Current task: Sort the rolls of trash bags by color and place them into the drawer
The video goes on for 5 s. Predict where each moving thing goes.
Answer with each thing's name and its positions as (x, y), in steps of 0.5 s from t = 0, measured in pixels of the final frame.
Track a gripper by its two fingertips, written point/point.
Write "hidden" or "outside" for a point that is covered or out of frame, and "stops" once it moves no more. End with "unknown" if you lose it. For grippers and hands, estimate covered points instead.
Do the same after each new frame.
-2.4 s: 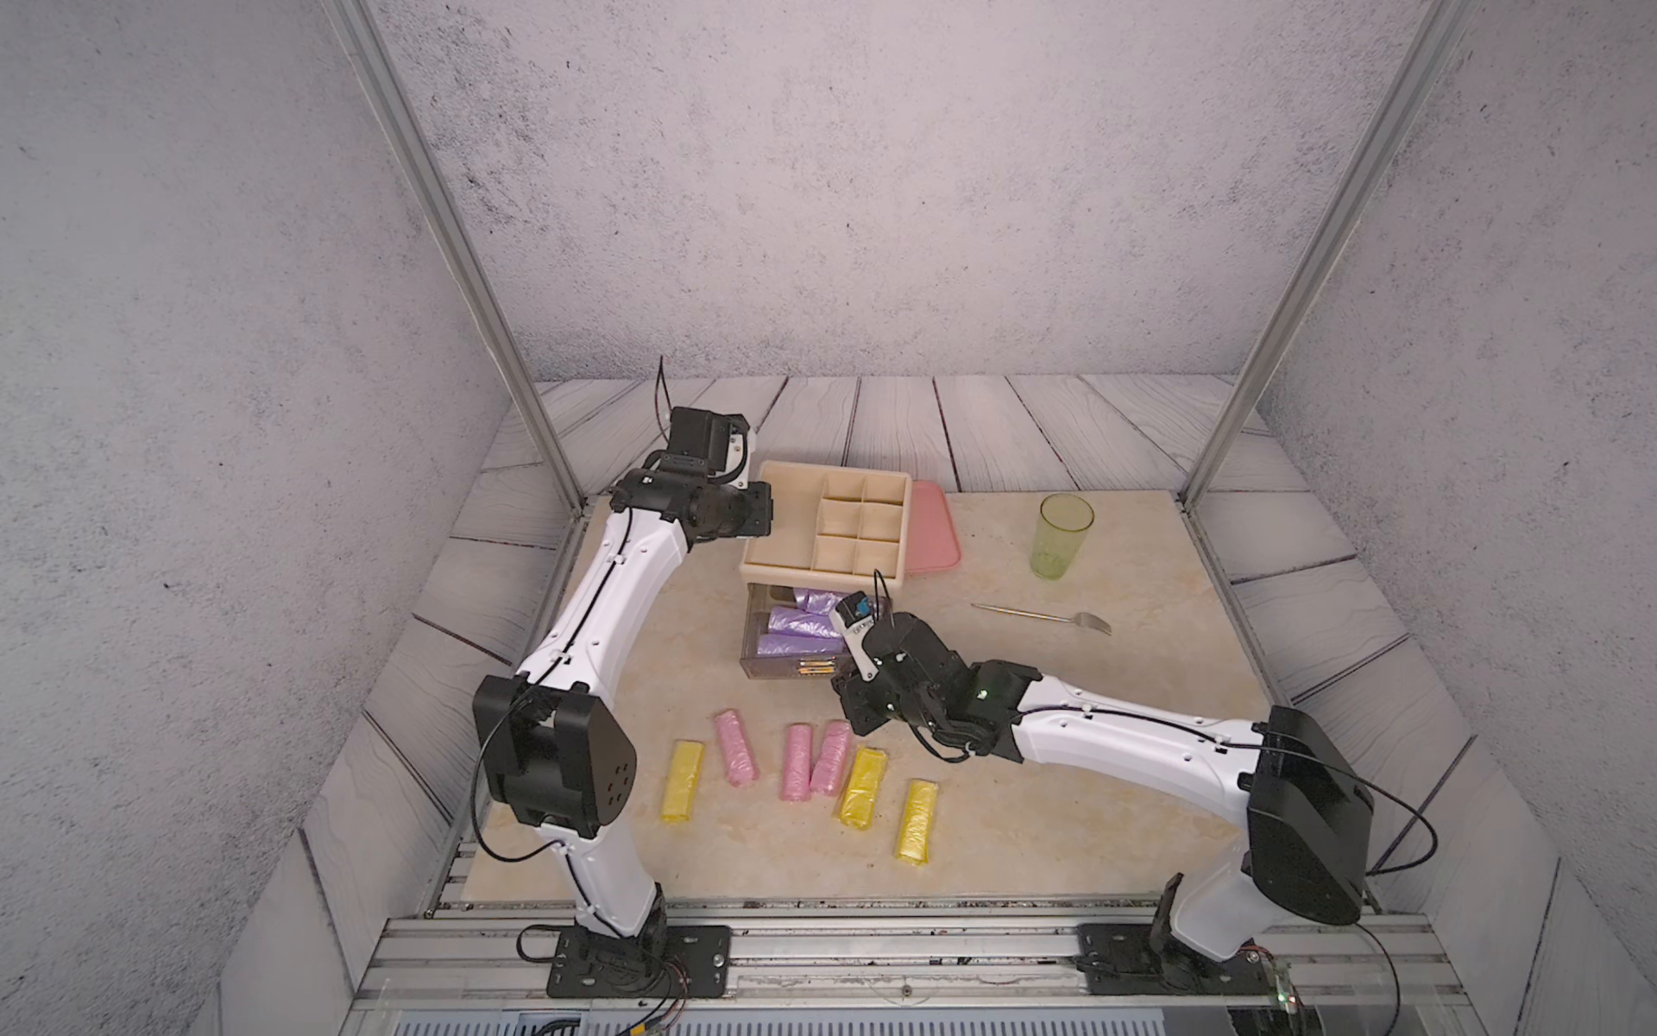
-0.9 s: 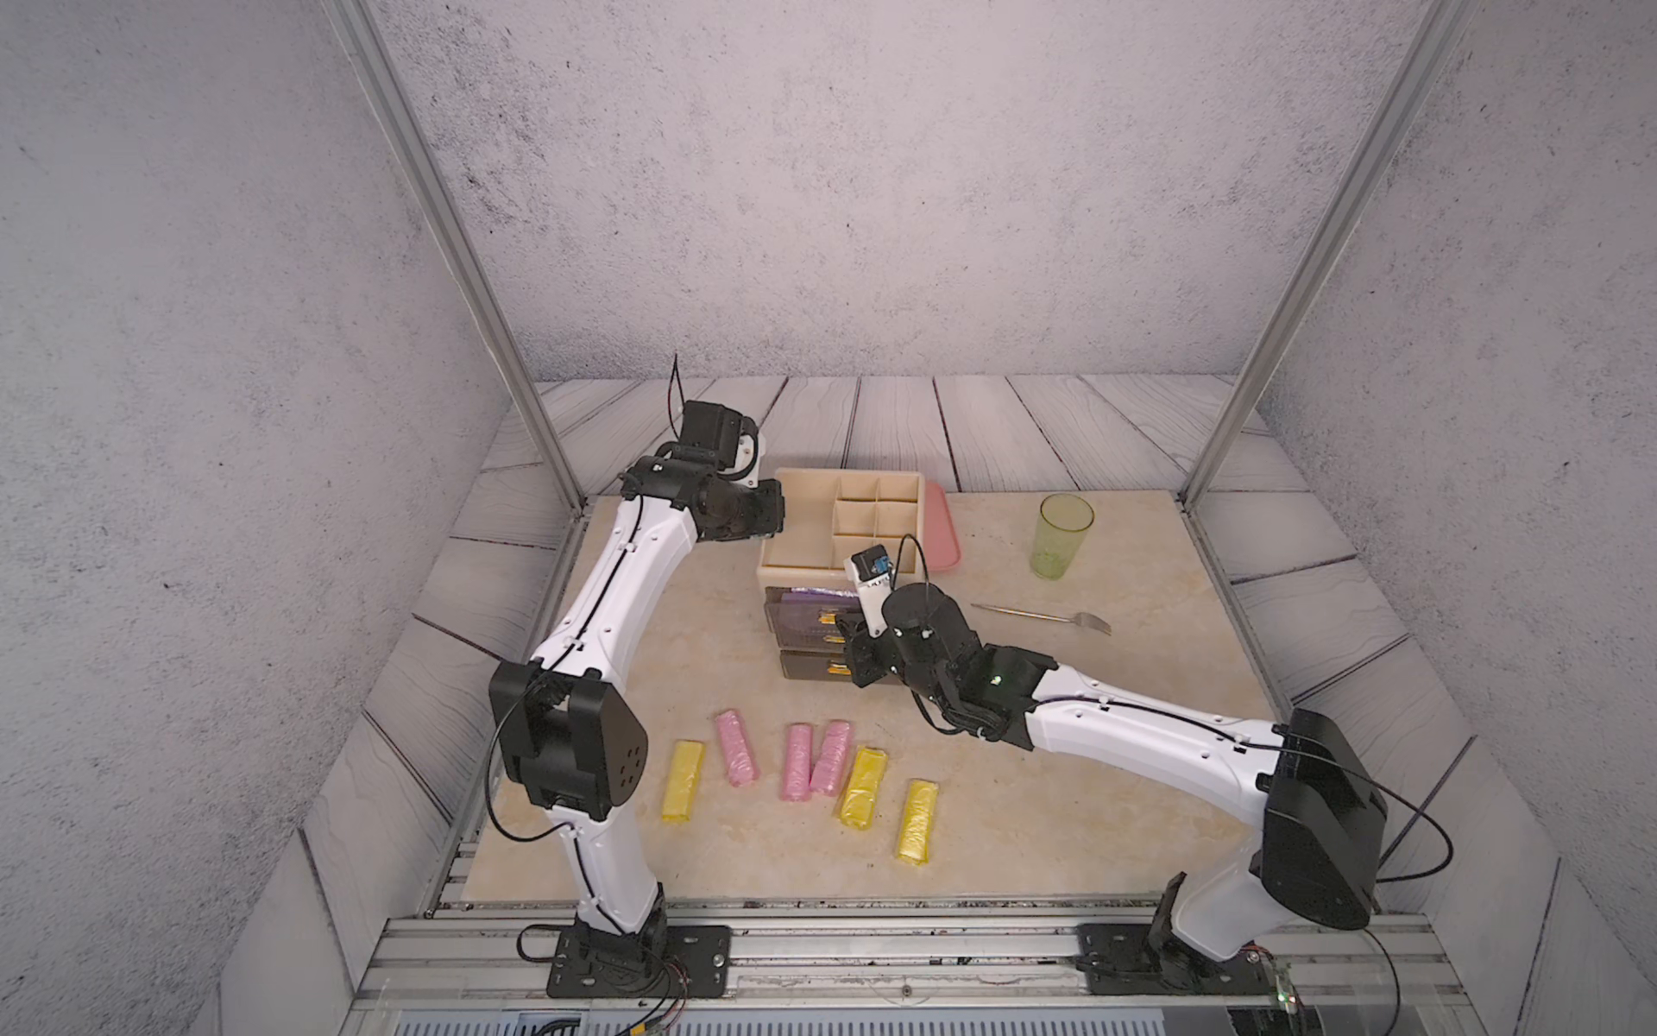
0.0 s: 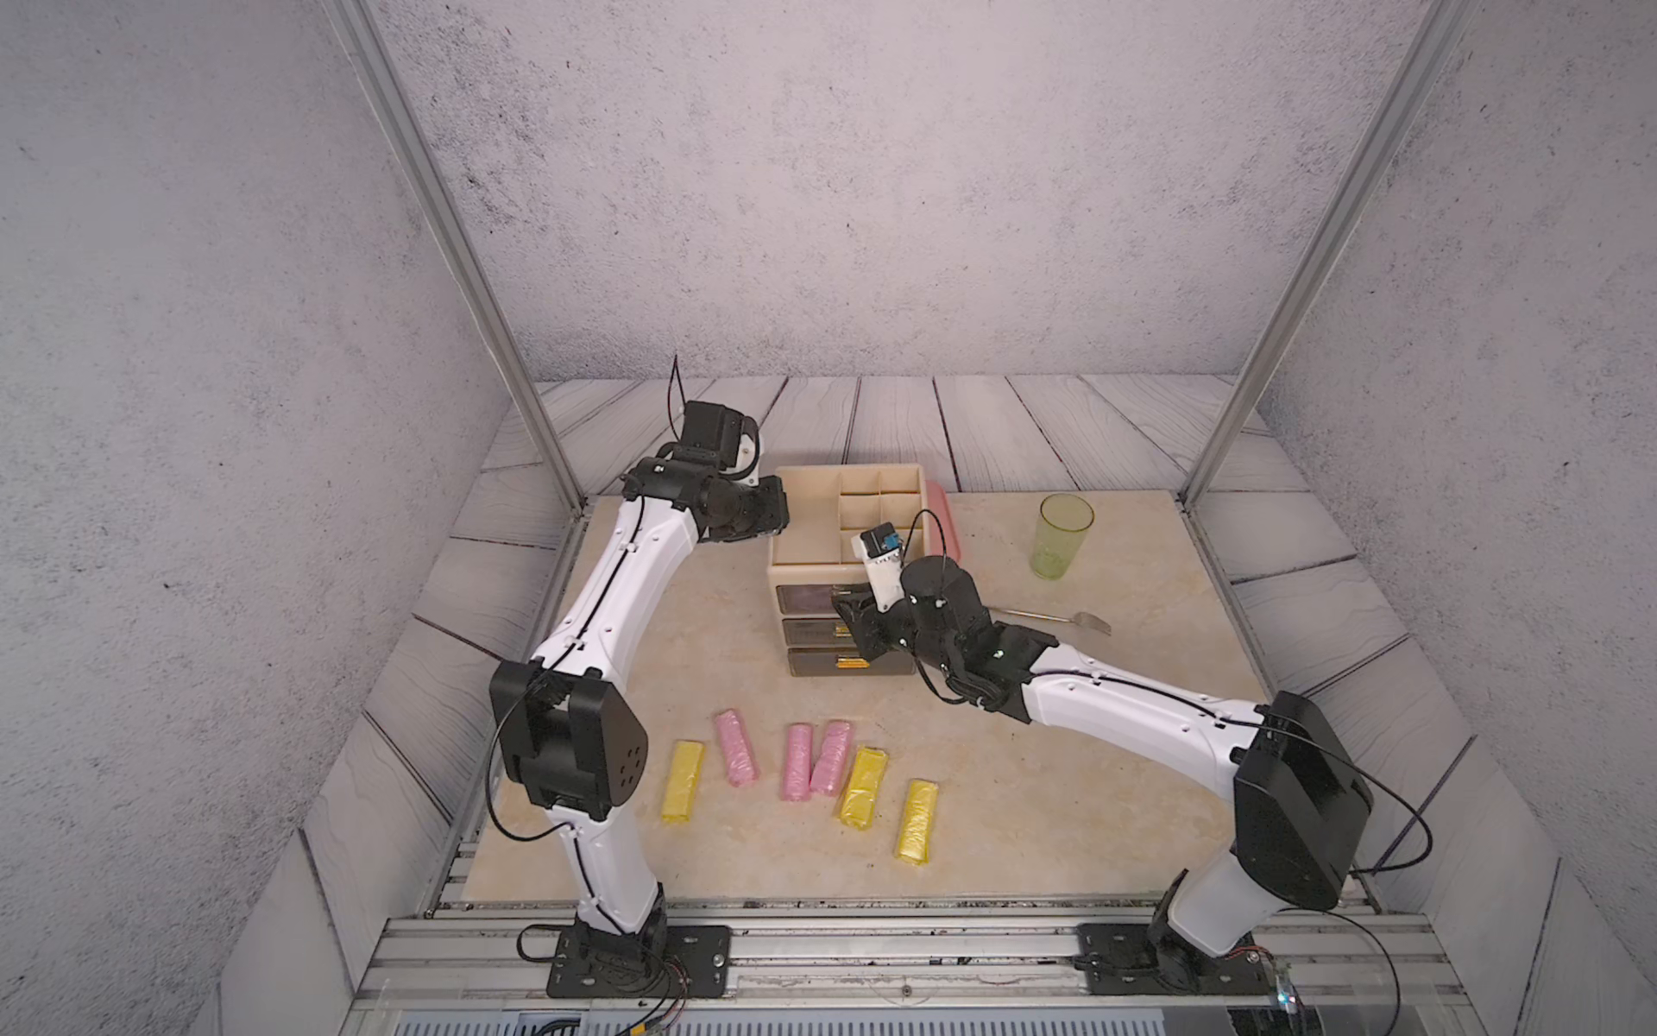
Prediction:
robot's left gripper: (781, 521)/(790, 519) (792, 517)/(827, 501) (725, 533)/(762, 515) (778, 696)/(786, 681) (854, 687)/(863, 671) (860, 659)/(868, 641) (866, 647)/(872, 631) (868, 637)/(874, 622) stops
robot's right gripper: (835, 600)/(853, 591) (859, 637)/(883, 625) (874, 642)/(905, 638) (913, 634)/(935, 637) (996, 616)/(1021, 621) (987, 626)/(1010, 631) (992, 631)/(1015, 636) (960, 558)/(1001, 560) (947, 517)/(975, 520) (939, 515)/(952, 517) (940, 514)/(949, 516)

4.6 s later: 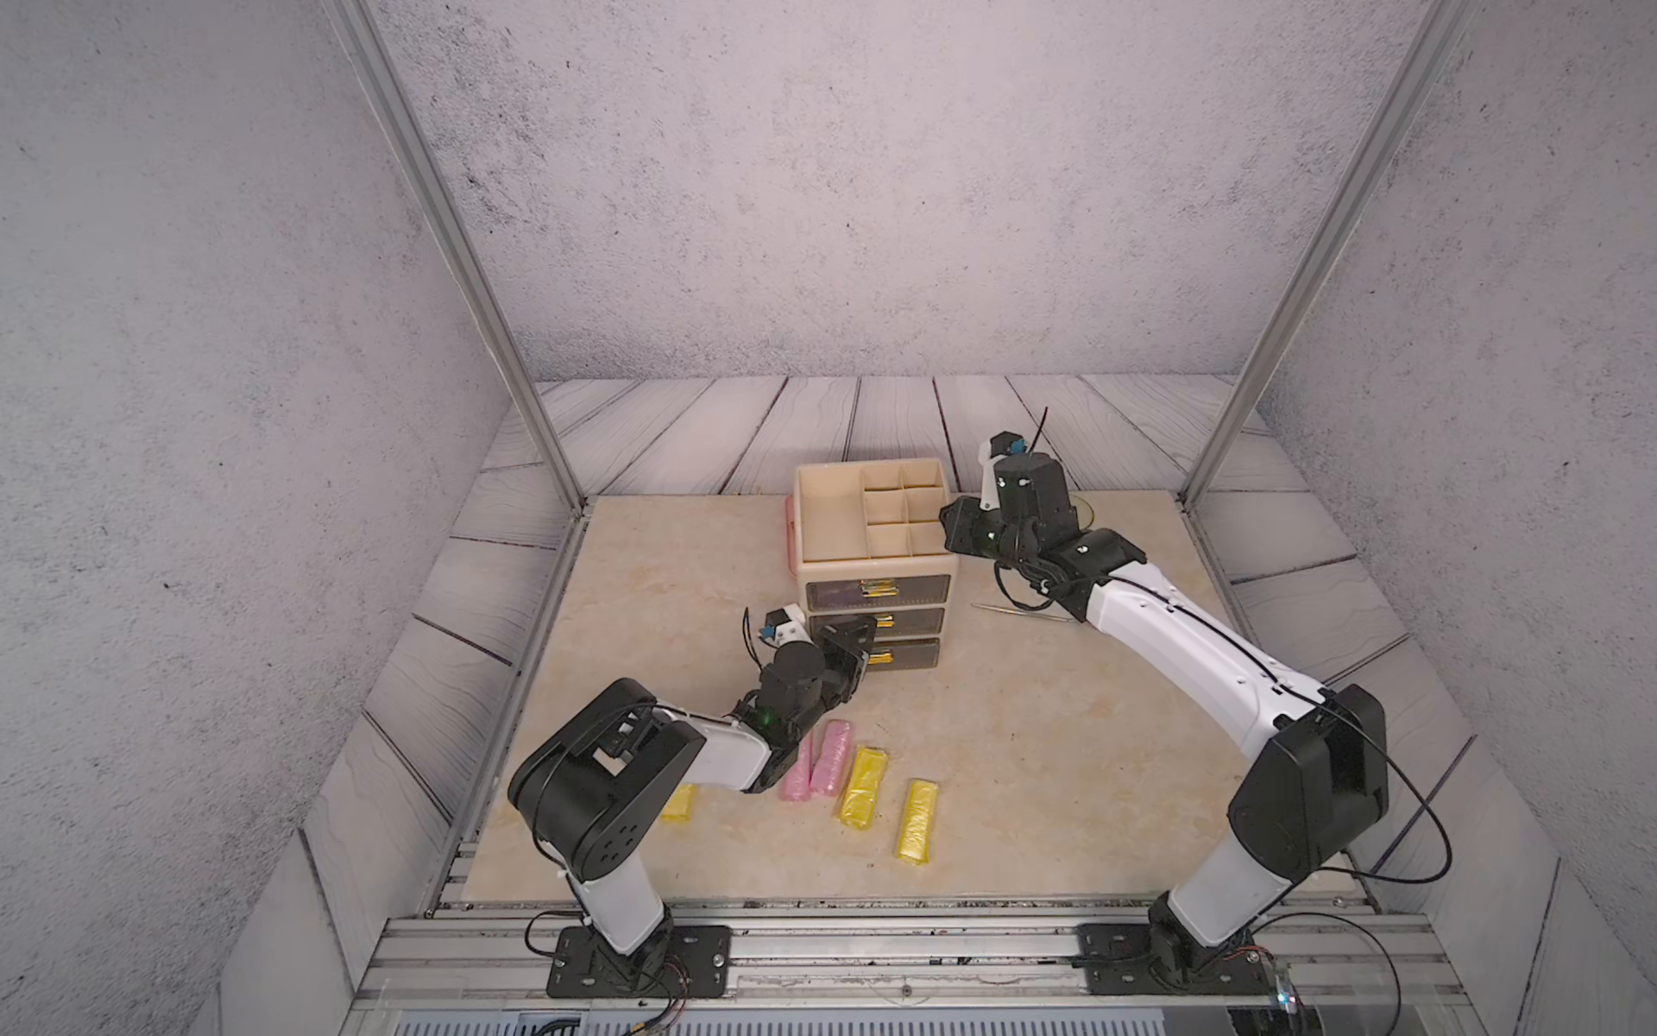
robot's left gripper: (872, 628)/(874, 620) (872, 629)/(872, 623) (872, 652)/(872, 646) (863, 673)/(864, 667) (866, 686)/(867, 679) (859, 692)/(860, 683) (853, 717)/(862, 680) (777, 706)/(799, 675) (730, 674)/(757, 637) (721, 658)/(743, 620) (723, 671)/(745, 635)
robot's right gripper: (938, 514)/(950, 516) (940, 514)/(949, 516) (937, 510)/(944, 512) (933, 501)/(940, 503) (932, 502)/(938, 503) (926, 501)/(932, 503) (922, 501)/(940, 507) (907, 494)/(965, 507) (995, 494)/(1056, 505) (974, 667)/(1007, 667) (920, 805)/(970, 798)

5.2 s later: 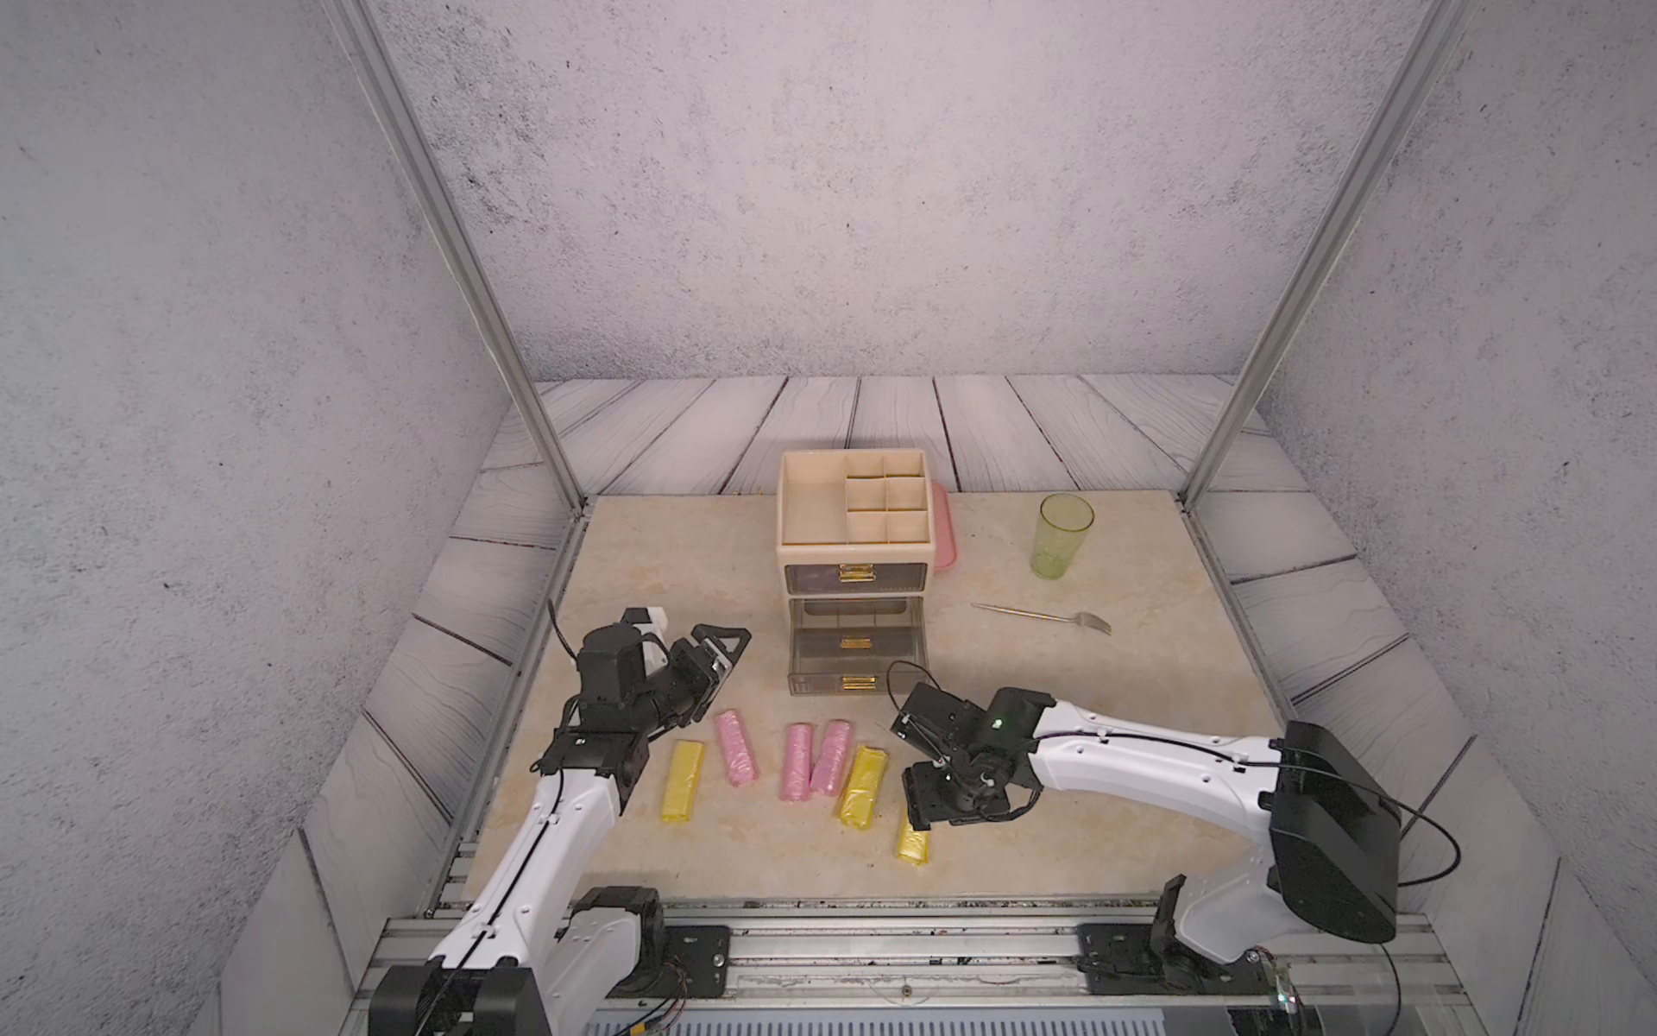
yellow trash bag roll: (916, 821) (914, 821) (924, 807) (886, 673) (849, 624) (854, 642) (854, 660) stops
robot's right gripper: (912, 816)/(962, 810) (894, 829)/(937, 822) (923, 820)/(936, 816) (893, 669)/(901, 656) (859, 613)/(860, 600) (852, 615)/(857, 577) (890, 572)/(923, 548) (875, 738)/(910, 735) (850, 779)/(890, 778) (838, 786)/(882, 783) (841, 791)/(879, 787)

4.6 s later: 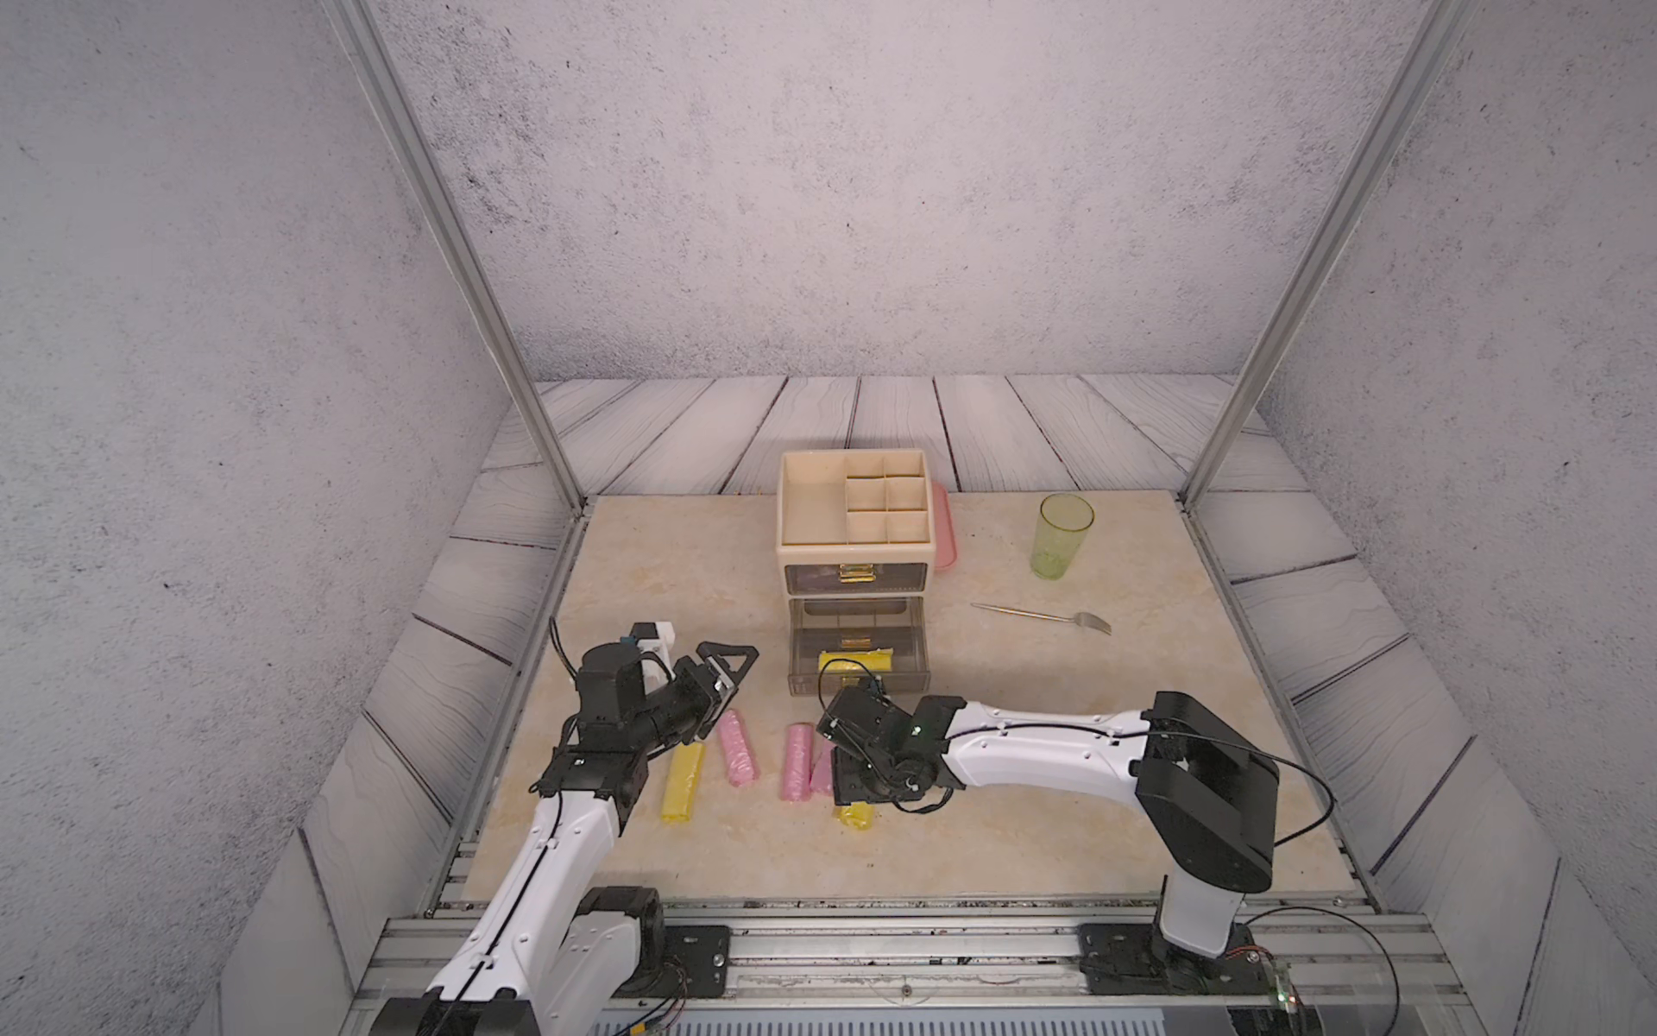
yellow trash bag roll: (862, 787) (862, 787) (868, 750) (864, 683) (849, 614) (836, 625) stops
yellow trash bag roll: (684, 780) (684, 780) (684, 780) (684, 780) (684, 780) (684, 780) (684, 780) (684, 780) (684, 782) (694, 774) (763, 703)
robot's left gripper: (735, 685)/(755, 651) (735, 683)/(754, 650) (735, 684)/(754, 651) (751, 709)/(772, 677) (750, 711)/(773, 681) (734, 711)/(760, 682) (653, 752)/(693, 709) (658, 782)/(700, 752) (664, 789)/(705, 766) (690, 777)/(700, 771) (752, 678)/(756, 668)
robot's right gripper: (836, 785)/(880, 782) (846, 790)/(874, 787) (862, 765)/(874, 763) (882, 629)/(895, 618) (858, 626)/(865, 604) (851, 618)/(864, 579) (852, 600)/(882, 553) (897, 621)/(933, 568) (912, 634)/(948, 577) stops

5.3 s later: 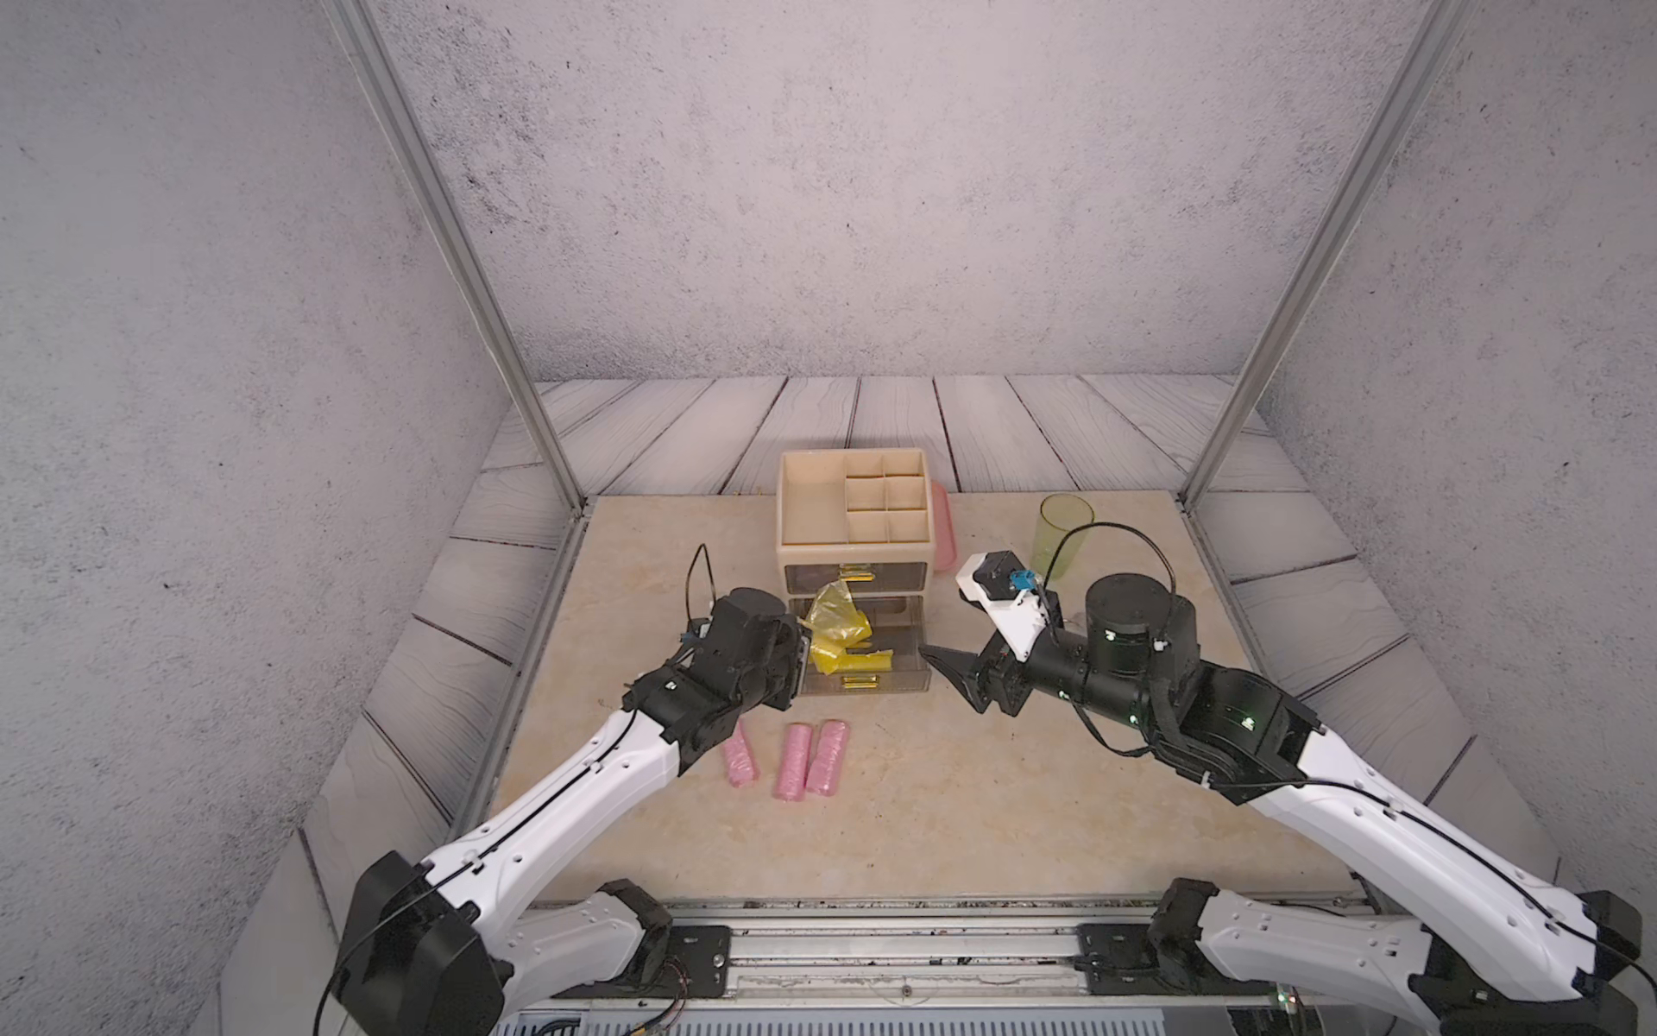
yellow trash bag roll: (854, 660) (854, 660) (854, 660) (854, 660) (854, 660) (854, 660) (854, 660) (857, 653) (854, 624) (854, 624) hidden
yellow trash bag roll: (805, 660) (834, 647) (853, 641) (855, 642) (856, 642) (857, 642) (857, 642) (857, 635) (854, 614) stops
robot's left gripper: (805, 643)/(807, 632) (840, 604)/(840, 593) (846, 611)/(846, 564) (819, 566)/(823, 539) (832, 620)/(832, 620) (809, 690)/(809, 690) (814, 695)/(814, 695) (816, 682)/(816, 682) (814, 651)/(814, 651) (816, 635)/(816, 635) (803, 640)/(819, 630)
robot's right gripper: (922, 647)/(961, 594) (964, 651)/(1007, 596) (974, 654)/(1019, 600) (959, 663)/(977, 644) (947, 675)/(967, 662) (946, 694)/(947, 694) (918, 695)/(918, 695) (901, 676)/(902, 676) (891, 639)/(892, 639) (894, 634)/(895, 634) (896, 627)/(905, 626)

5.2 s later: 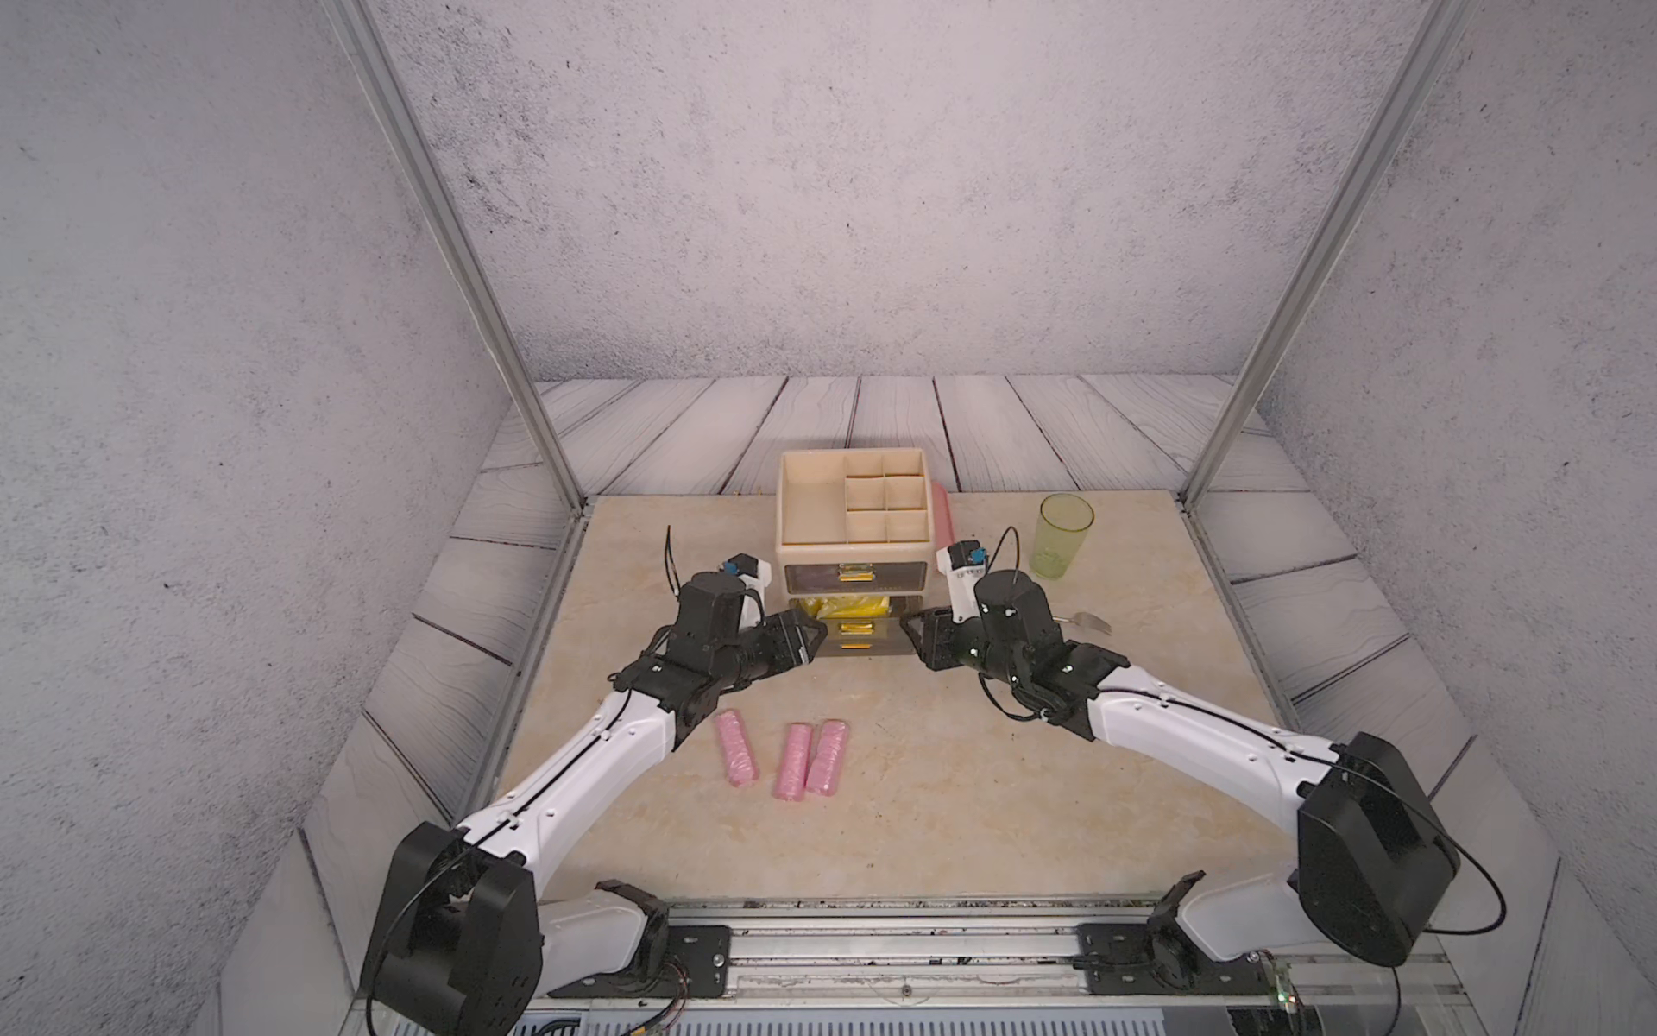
robot's left gripper: (802, 637)/(826, 629) (788, 638)/(830, 634) (750, 629)/(782, 614) (779, 628)/(812, 611) (775, 627)/(810, 614) (816, 611)/(816, 611) (837, 612)/(837, 612) (837, 606)/(837, 606) stops
robot's right gripper: (902, 619)/(923, 616) (929, 635)/(954, 631) (940, 593)/(956, 595) (924, 582)/(949, 581) (916, 596)/(940, 594) (919, 619)/(943, 617) (930, 621)/(954, 619) (933, 627)/(957, 627) (932, 625)/(956, 626) (930, 622)/(954, 622) (914, 595)/(940, 595)

